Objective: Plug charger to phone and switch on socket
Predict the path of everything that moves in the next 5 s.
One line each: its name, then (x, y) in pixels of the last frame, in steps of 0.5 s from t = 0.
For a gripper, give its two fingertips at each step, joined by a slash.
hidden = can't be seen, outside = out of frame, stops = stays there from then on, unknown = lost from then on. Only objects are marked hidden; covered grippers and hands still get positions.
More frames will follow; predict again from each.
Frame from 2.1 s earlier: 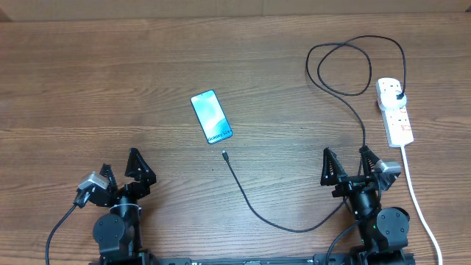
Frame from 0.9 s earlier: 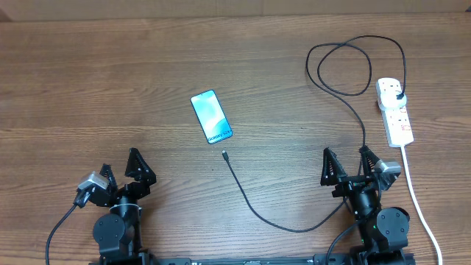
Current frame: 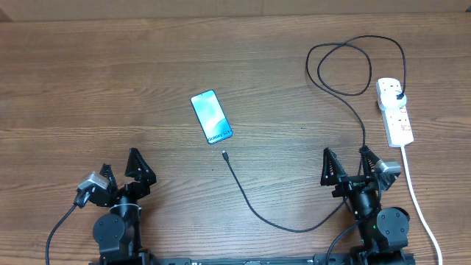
robot's left gripper: (107, 166)/(134, 150) (112, 164)/(138, 150) (125, 159)/(156, 153) (112, 138)/(150, 129) (151, 116)/(192, 121) (167, 119)/(205, 118) (176, 119)/(213, 117) (178, 112)/(213, 104) (190, 112)/(224, 103) (195, 123)/(226, 113) (199, 126)/(229, 116)

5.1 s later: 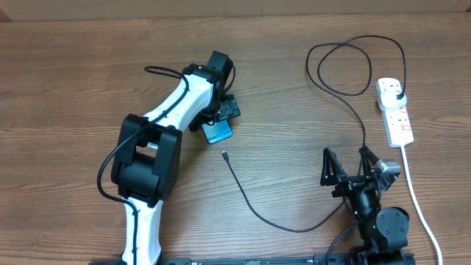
blue-screen smartphone: (211, 116) (211, 116) (211, 116) (211, 116) (211, 116) (212, 115) (213, 104) (220, 107) (226, 116) (229, 122) (231, 122)
robot's left gripper: (199, 126)/(229, 116) (199, 128)/(229, 117) (201, 127)/(225, 119) (201, 127)/(225, 119) (202, 127)/(224, 119) (202, 126)/(225, 118) (202, 112)/(226, 105) (209, 118)/(234, 110) (221, 131)/(246, 122) (224, 137)/(249, 126) (225, 136)/(249, 124)
robot's right gripper: (328, 150)/(362, 148) (328, 150)/(362, 148) (328, 150)/(362, 148) (328, 150)/(362, 148) (328, 150)/(362, 148) (328, 150)/(362, 148) (328, 150)/(362, 148) (328, 150)/(362, 148) (328, 150)/(362, 148) (328, 150)/(362, 148) (322, 153)/(344, 151)

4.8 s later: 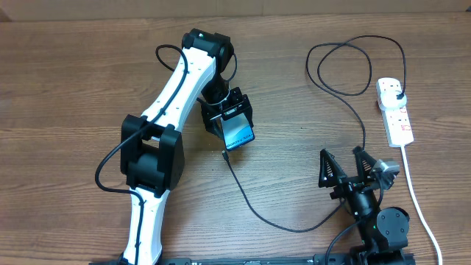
blue-screen smartphone: (231, 123) (231, 121) (229, 119) (226, 117) (224, 113) (224, 111) (231, 114) (232, 130) (233, 146) stops
robot's left gripper: (226, 137)/(251, 125) (225, 135)/(249, 122) (225, 134)/(248, 120) (221, 131)/(244, 117) (221, 127)/(243, 112) (220, 126)/(242, 111) (227, 129)/(248, 114) (242, 121)/(242, 121) (218, 134)/(248, 117) (228, 148)/(257, 133) (225, 155)/(254, 141)
robot's right gripper: (325, 151)/(356, 148) (314, 159)/(328, 156) (305, 168)/(311, 165) (303, 171)/(308, 168) (300, 162)/(310, 161) (276, 140)/(293, 146) (251, 133)/(271, 144) (248, 128)/(266, 141) (268, 135)/(291, 152) (309, 134)/(332, 151) (313, 138)/(338, 155)

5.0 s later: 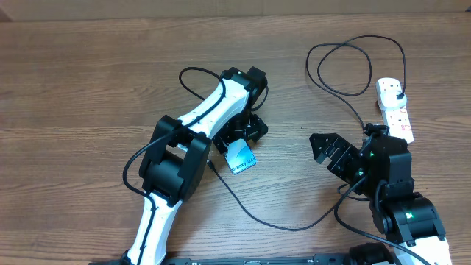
blue-screen smartphone: (233, 146) (233, 146) (236, 145) (236, 144) (236, 143) (236, 143) (236, 143) (236, 143) (238, 137) (246, 122) (253, 121)
robot's left gripper: (225, 155)/(254, 141) (223, 157)/(251, 143) (226, 157)/(254, 142) (228, 157)/(254, 139) (231, 154)/(250, 140) (232, 153)/(249, 141) (232, 153)/(249, 141) (232, 153)/(249, 141) (229, 149)/(247, 138) (242, 130)/(261, 117) (252, 128)/(270, 113)
robot's right gripper: (313, 138)/(338, 155) (313, 140)/(338, 156) (313, 140)/(338, 156) (313, 140)/(338, 156) (313, 140)/(338, 156) (313, 139)/(338, 155) (313, 139)/(338, 155) (313, 138)/(338, 153) (312, 138)/(338, 153) (295, 135)/(319, 151) (267, 129)/(289, 139)

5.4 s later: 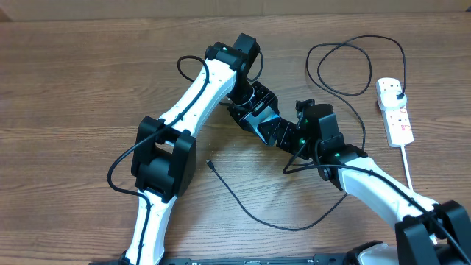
blue-screen smartphone: (259, 120) (259, 122) (262, 124) (273, 124) (281, 123) (267, 121) (254, 111) (238, 106) (233, 102) stops
robot's left gripper: (259, 130)/(276, 113) (260, 130)/(277, 114) (256, 132)/(283, 109) (218, 115)/(250, 97) (202, 131)/(234, 115) (211, 136)/(234, 119) (220, 121)/(236, 104) (218, 109)/(232, 91) (218, 99)/(228, 80) (225, 98)/(232, 82) (229, 97)/(232, 87)
robot's right gripper: (260, 127)/(279, 135) (268, 123)/(274, 126) (270, 127)/(270, 127) (284, 120)/(284, 120) (291, 127)/(291, 127) (278, 123)/(278, 123) (259, 112)/(259, 112) (247, 110)/(247, 110) (241, 107)/(241, 107) stops

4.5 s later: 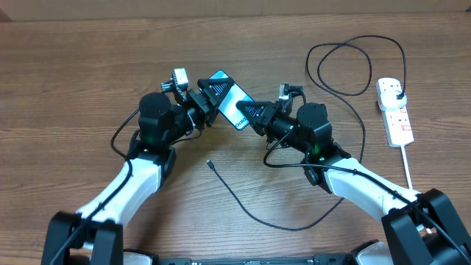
blue-screen smartphone: (232, 100) (232, 99) (230, 98) (229, 95) (222, 100) (210, 105) (207, 115) (206, 120) (206, 122) (205, 125) (203, 121)
robot's left gripper: (225, 98)/(232, 82) (229, 97)/(232, 87) (228, 95)/(229, 89) (228, 90)/(228, 87) (229, 91)/(229, 90) (208, 99)/(208, 98) (202, 113)/(202, 112) (203, 114)/(203, 114) stops
robot's right gripper: (240, 106)/(240, 106) (242, 106)/(242, 106) (240, 105)/(240, 106) (240, 103)/(240, 103) (229, 108)/(235, 118) (234, 115)/(243, 125) (241, 133)/(256, 138) (264, 146)/(284, 149) (270, 147)/(292, 150) (271, 149)/(294, 152) (245, 168)/(263, 159)

